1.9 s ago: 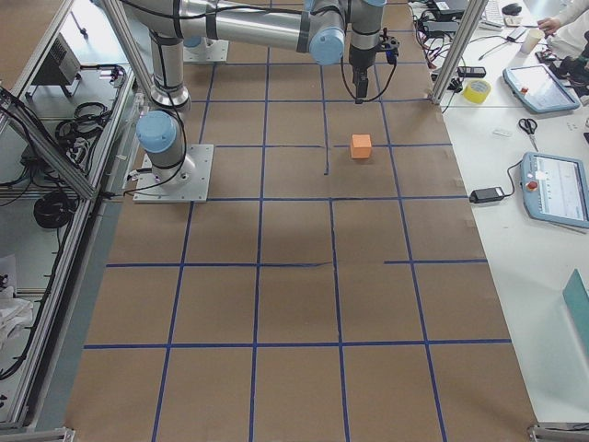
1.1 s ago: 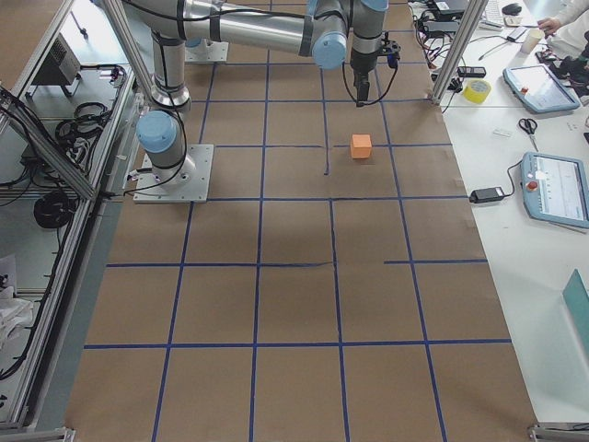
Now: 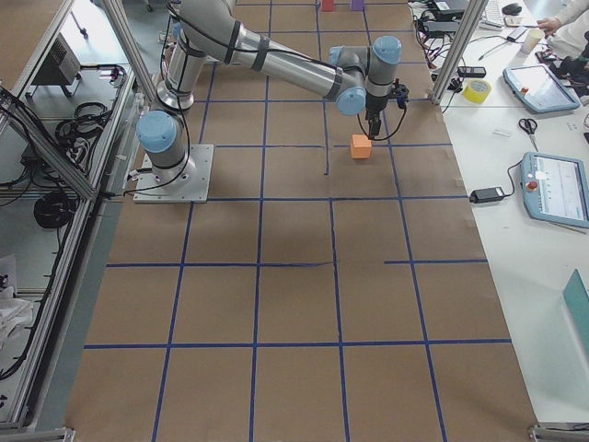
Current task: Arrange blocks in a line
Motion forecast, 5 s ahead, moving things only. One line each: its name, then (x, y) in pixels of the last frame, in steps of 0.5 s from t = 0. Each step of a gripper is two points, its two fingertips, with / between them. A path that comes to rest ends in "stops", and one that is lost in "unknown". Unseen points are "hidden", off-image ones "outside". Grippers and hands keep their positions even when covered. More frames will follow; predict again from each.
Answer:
orange block: (361, 146) (361, 146) (361, 145) (362, 127) (363, 109) (359, 99) (352, 95) (345, 91) stops
robot's right gripper: (367, 119)/(370, 137) (362, 128)/(364, 146) (359, 133)/(361, 150) (363, 138)/(364, 148) (362, 99)/(364, 108) (348, 83)/(349, 91) (342, 82)/(344, 90) (341, 82)/(342, 90) (340, 79)/(342, 90) (349, 74)/(352, 88) (368, 82)/(368, 100)

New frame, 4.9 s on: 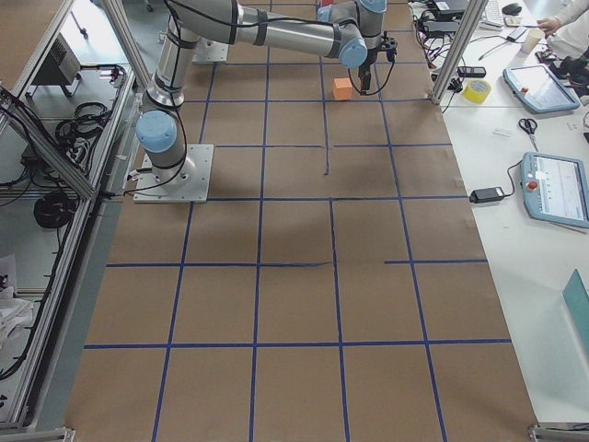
orange block: (342, 89) (342, 89) (342, 89) (342, 89) (342, 89) (341, 89) (344, 78) (355, 39) hidden hidden hidden
robot's left gripper: outside (346, 5)/(349, 17) (353, 40)/(358, 53) (350, 63)/(355, 77) (345, 75)/(349, 89) (342, 81)/(345, 94) (344, 73)/(346, 81) (352, 28)/(355, 35) outside outside outside
robot's right gripper: (367, 81)/(368, 99) (372, 82)/(371, 100) (359, 65)/(358, 84) (349, 72)/(347, 89) (344, 70)/(343, 86) stops

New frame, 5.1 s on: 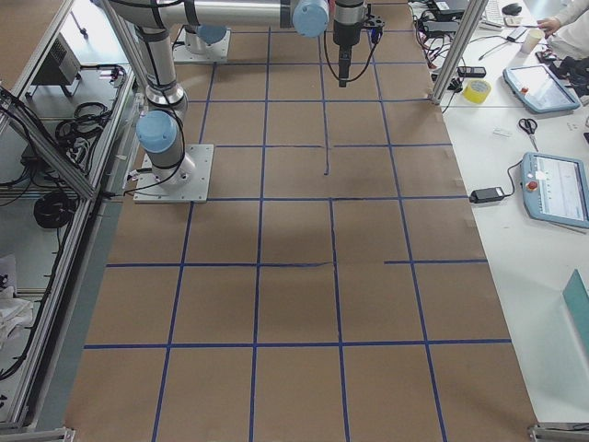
robot's left gripper: outside outside outside outside outside/(342, 3) outside/(342, 4) outside/(341, 4) outside/(343, 4) (343, 0)/(343, 5) outside/(343, 2) outside

